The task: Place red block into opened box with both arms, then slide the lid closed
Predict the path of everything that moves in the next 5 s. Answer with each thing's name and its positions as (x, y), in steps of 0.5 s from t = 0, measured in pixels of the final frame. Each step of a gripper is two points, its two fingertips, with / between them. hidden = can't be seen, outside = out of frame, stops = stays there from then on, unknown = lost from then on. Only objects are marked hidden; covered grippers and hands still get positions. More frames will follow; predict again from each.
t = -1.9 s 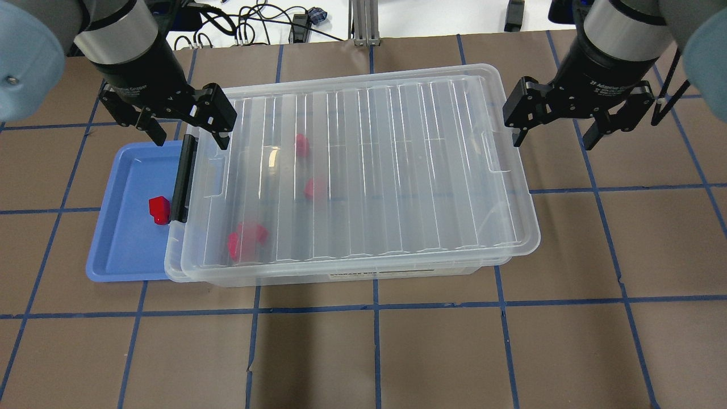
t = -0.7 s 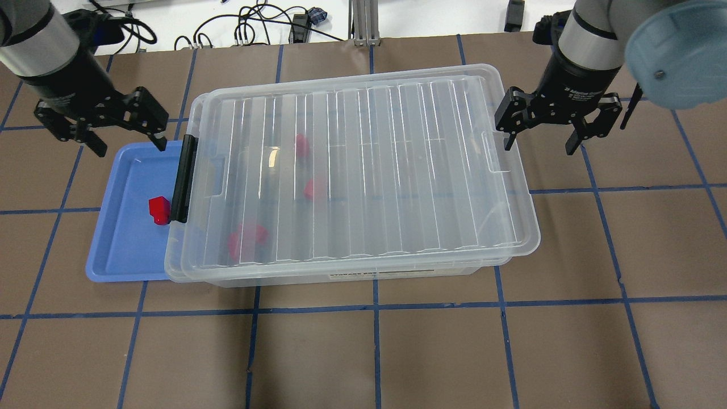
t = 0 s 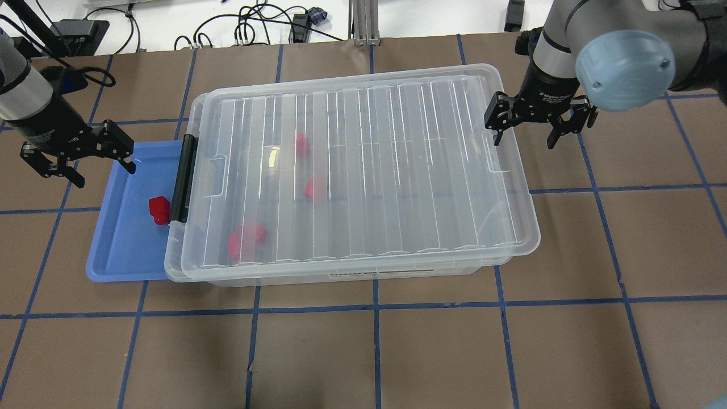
red block: (159, 209) (159, 209) (159, 209) (158, 208) (153, 204) (148, 201) (172, 178) (204, 150) (230, 149) (244, 161) (248, 174)
clear ribbed plastic lid: (357, 169) (358, 169) (371, 169) (389, 167) (408, 165) (427, 163) (440, 162) (452, 161) (459, 160) stops
robot's left gripper: (86, 184)/(133, 171) (110, 200)/(152, 189) (128, 210)/(166, 201) (140, 214)/(172, 205) (144, 213)/(173, 205) (147, 205)/(162, 201) (128, 150)/(145, 145) (190, 133)/(208, 130) (228, 147)/(245, 145) (243, 161)/(260, 159) (241, 171)/(257, 171)
robot's right gripper: (498, 142)/(547, 145) (501, 141)/(549, 145) (517, 135)/(566, 140) (539, 132)/(588, 134) (557, 130)/(606, 130) (575, 128)/(625, 128) (591, 126)/(640, 125) (601, 126)/(651, 123) (607, 125)/(657, 121) (612, 117)/(663, 113) (632, 93)/(689, 88)

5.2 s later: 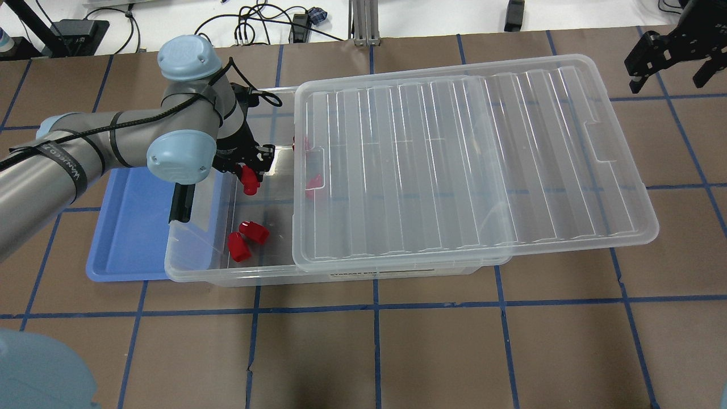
red block: (249, 180) (250, 192) (253, 198) stops
robot's left gripper: (244, 178)/(260, 177) (247, 190)/(262, 189) (244, 188)/(265, 186) (225, 161)/(266, 158) (175, 120)/(228, 117) (158, 117)/(217, 115) (179, 133)/(237, 132) (180, 134)/(238, 134) stops
robot's right gripper: (636, 88)/(695, 83) (637, 88)/(696, 83) (635, 89)/(694, 84) (636, 88)/(695, 83) (637, 89)/(696, 84) (636, 95)/(694, 90) (640, 124)/(695, 123) (637, 133)/(690, 130) (634, 136)/(686, 132) (630, 138)/(681, 134) (618, 138)/(668, 134)

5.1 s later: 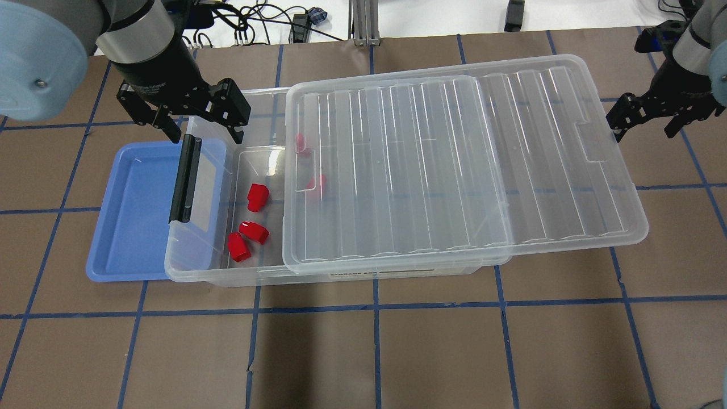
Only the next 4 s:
clear ribbed plastic lid: (450, 161) (426, 163) (392, 166) (364, 169) (359, 170) (355, 170) stops
robot's right gripper: (615, 138)/(666, 133) (591, 136)/(640, 132) (555, 135)/(605, 133) (527, 137)/(577, 135) (515, 138)/(563, 136) (516, 134)/(565, 132) (530, 123)/(585, 123) (521, 122)/(579, 127) (517, 132)/(578, 136)

